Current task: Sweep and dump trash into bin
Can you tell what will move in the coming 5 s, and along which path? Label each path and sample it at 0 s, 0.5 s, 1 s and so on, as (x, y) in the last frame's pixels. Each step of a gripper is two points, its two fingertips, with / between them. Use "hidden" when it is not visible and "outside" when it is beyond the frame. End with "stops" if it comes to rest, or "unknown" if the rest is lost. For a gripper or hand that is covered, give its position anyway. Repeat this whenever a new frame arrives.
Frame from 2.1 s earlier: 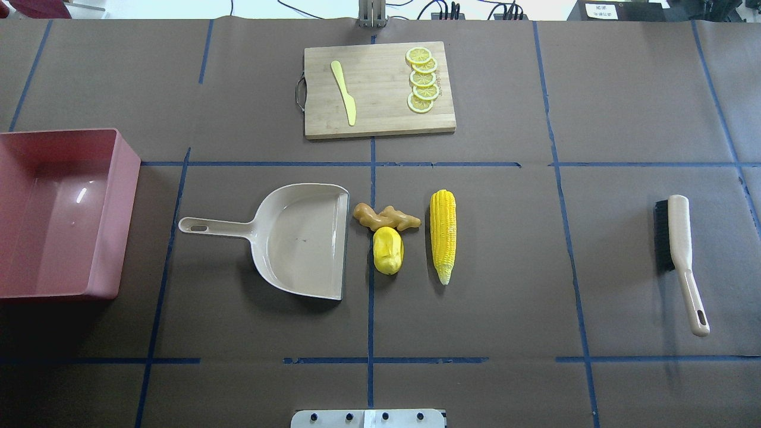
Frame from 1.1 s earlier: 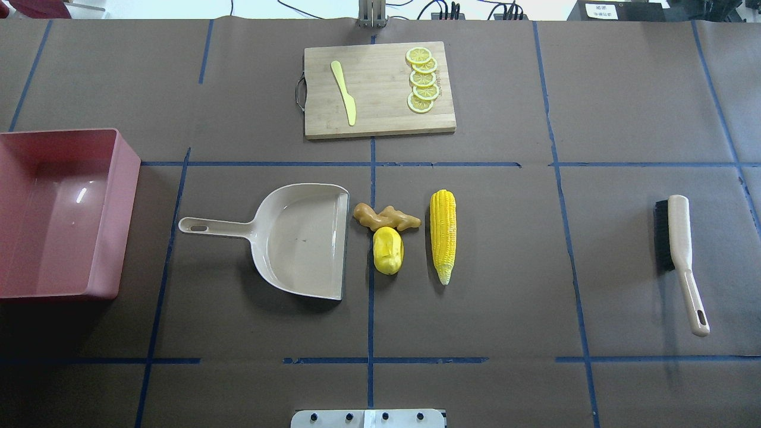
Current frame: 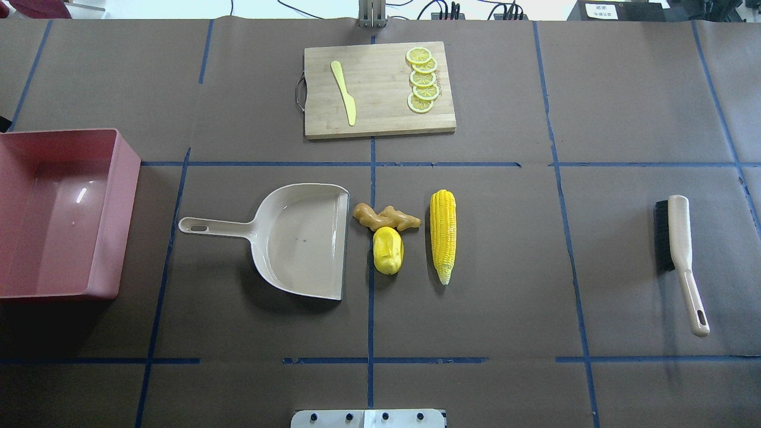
beige hand brush with black bristles: (680, 253) (680, 253) (680, 253) (680, 253) (680, 253) (680, 253) (677, 241) (674, 227) (664, 214) (642, 204) (607, 186)
robot's left gripper: outside/(5, 127) (41, 107)/(74, 129) (52, 106)/(85, 128) (57, 111)/(90, 134) (57, 112)/(89, 135) (58, 112)/(90, 135) (59, 111)/(91, 134) (67, 110)/(98, 133) (115, 124)/(140, 152) (143, 130)/(167, 164) (188, 167)/(203, 207)
robot's right gripper: outside (722, 194)/outside (690, 239)/(735, 247) (674, 270)/(721, 274) (661, 284)/(707, 286) (661, 292)/(705, 297) (669, 297)/(686, 299) (665, 281)/(678, 283) (651, 260)/(664, 262) (629, 254)/(642, 255) (593, 236)/(607, 238)

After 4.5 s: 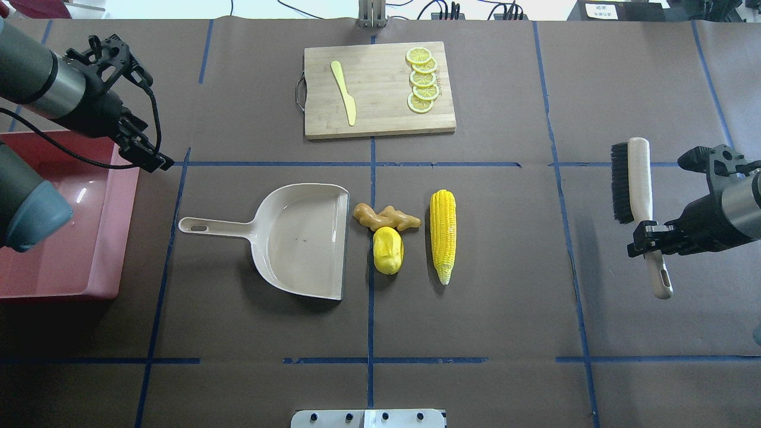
beige hand brush with black bristles: (640, 203) (606, 186) (585, 188) (574, 193) (572, 197) (554, 213) (512, 230) (496, 243) (486, 250) (471, 255) (447, 258)
yellow corn cob: (444, 234) (444, 234) (444, 234) (444, 234) (444, 234) (444, 234) (444, 234) (444, 234) (444, 234) (441, 234) (424, 235)
robot's left gripper: (146, 132)/(170, 166) (191, 171)/(205, 212) (212, 194)/(214, 238) (218, 198)/(216, 241) (234, 211)/(231, 252) (243, 224)/(240, 265) (248, 225)/(244, 266) stops
robot's right gripper: (626, 253)/(639, 254) (591, 235)/(604, 237) (570, 238)/(584, 240) (560, 243)/(574, 246) (558, 246)/(572, 249) (545, 262)/(559, 264) (499, 279)/(513, 279) (487, 293)/(501, 293) (486, 295)/(499, 295) (469, 302)/(483, 301) (448, 304)/(461, 303)

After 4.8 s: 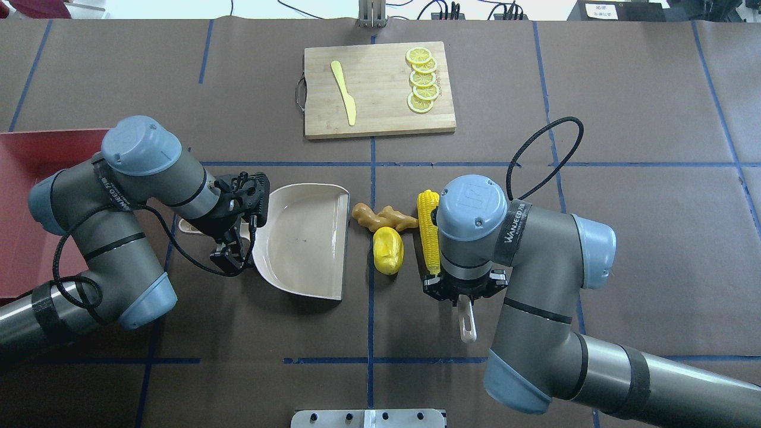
beige hand brush with black bristles: (454, 257) (434, 261) (414, 266) (396, 271) (373, 276) (351, 275) (333, 273) (326, 264) (332, 248) (348, 233) (365, 225)
yellow corn cob: (432, 234) (410, 237) (391, 241) (374, 244) hidden hidden hidden hidden hidden (316, 240) (319, 240)
ginger root: (384, 219) (363, 218) (352, 217) (342, 218) (328, 220) (305, 225) hidden hidden hidden (293, 228) (293, 228)
yellow lemon-like piece: (388, 251) (382, 253) (367, 258) (349, 266) (331, 272) (312, 271) (295, 270) stops
robot's right gripper: (455, 304)/(468, 303) (434, 308)/(448, 306) (415, 313)/(429, 312) (397, 317)/(411, 315) (375, 322)/(389, 320) (354, 320)/(368, 318) (335, 317)/(349, 315) (325, 312)/(339, 310) (334, 291)/(348, 291) (350, 282)/(364, 281) (364, 273)/(379, 273)

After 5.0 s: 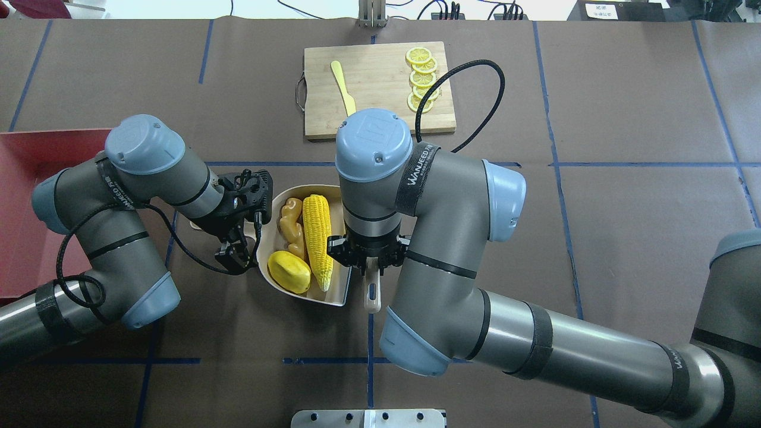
beige dustpan: (295, 243) (296, 243) (297, 244) (297, 244) (297, 242) (294, 226) stops
beige hand brush with black bristles: (365, 225) (371, 222) (382, 220) (394, 218) (407, 216) (411, 215) (420, 211) (411, 216) (391, 225) (374, 236) (349, 247)
yellow corn cob: (319, 240) (328, 239) (334, 239) (334, 239) (334, 237) (353, 206) (360, 205) (361, 206) (357, 207) (350, 210) hidden
ginger root: (293, 228) (297, 229) (301, 229) (301, 230) (301, 229) (304, 213) (305, 214) (306, 214) (304, 215) stops
yellow lemon-like piece: (290, 271) (293, 272) (295, 272) (295, 273) (296, 272) (318, 244) (321, 243) (321, 244) (320, 245) (318, 247) (313, 250)
robot's left gripper: (256, 223)/(253, 264) (255, 221)/(252, 262) (250, 220)/(248, 261) (247, 223)/(245, 251) (241, 224)/(240, 244) (234, 225)/(234, 240) stops
robot's right gripper: (364, 273)/(378, 273) (370, 272)/(384, 271) (378, 269)/(393, 269) (396, 267)/(411, 267) (402, 264)/(416, 264) (406, 263)/(420, 263) (411, 256)/(425, 257) (428, 256)/(442, 255) (411, 268)/(423, 264) (401, 277)/(413, 271) (378, 289)/(389, 284)

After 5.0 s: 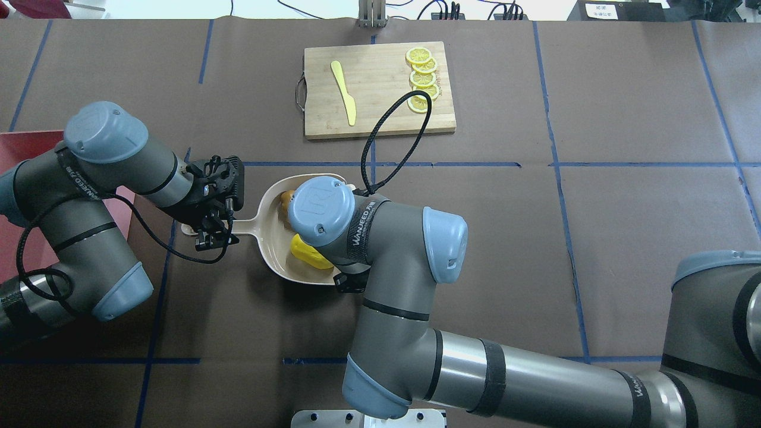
beige dustpan: (291, 228) (291, 228) (293, 226) (297, 224) (306, 223) (311, 219) (318, 212) (326, 204) (309, 167) (234, 127) (142, 86)
beige hand brush with black bristles: (351, 246) (330, 256) (318, 257) (315, 248) (315, 233) (322, 217) (335, 194) (430, 148) (512, 107) (558, 95) (593, 93)
yellow corn cob: hidden hidden hidden hidden hidden hidden hidden (361, 201) (343, 160) (269, 118) (178, 76)
ginger root: (300, 216) hidden hidden hidden (293, 231) (298, 225) (304, 217) (312, 207) (292, 171) (218, 130) (129, 88)
yellow lemon-like piece: (313, 250) hidden hidden hidden (305, 246) (318, 239) (334, 233) (342, 228) (324, 189) (250, 149) (160, 110)
robot's left gripper: (234, 227)/(234, 241) (234, 227)/(234, 241) (236, 227)/(236, 242) (240, 228)/(241, 242) (245, 231)/(247, 245) (253, 229)/(255, 243) (261, 228)/(263, 242) (267, 223)/(270, 237) (253, 197)/(256, 211) (176, 130)/(179, 142) (79, 92)/(81, 106)
robot's right gripper: (379, 288)/(391, 282) (358, 304)/(370, 298) (341, 306)/(354, 301) (341, 295)/(354, 290) (343, 283)/(357, 278) (348, 273)/(362, 269) (358, 263)/(373, 258) (430, 210)/(446, 207) (509, 168)/(525, 167) (575, 153)/(592, 151) (602, 154)/(619, 153)

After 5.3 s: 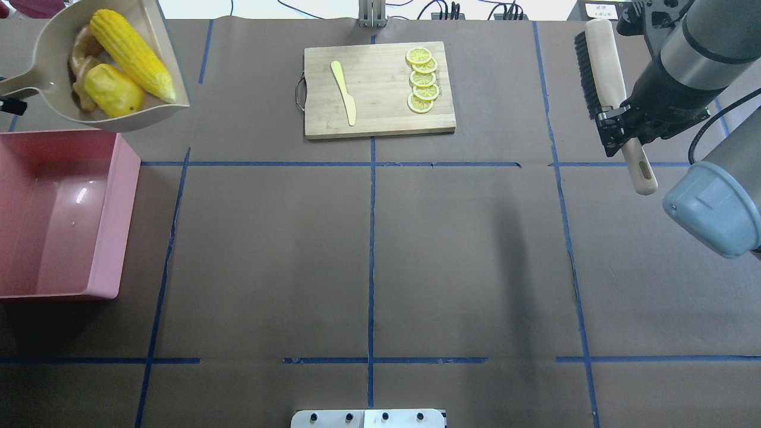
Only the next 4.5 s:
beige hand brush with black bristles: (611, 92) (614, 94) (617, 96) (619, 98) (622, 101) stops
yellow corn cob: (132, 55) hidden hidden hidden hidden hidden hidden (104, 208) stops
ginger root: (84, 67) hidden hidden hidden hidden hidden hidden hidden (51, 221) (53, 229)
yellow lemon-like piece: (114, 90) hidden hidden hidden hidden hidden hidden hidden (61, 258) (67, 279)
robot's left gripper: (26, 92)/(28, 108) outside outside outside outside outside outside outside outside outside
robot's right gripper: (606, 154)/(623, 152) (610, 156)/(627, 155) (614, 159)/(631, 157) (615, 160)/(632, 158) stops

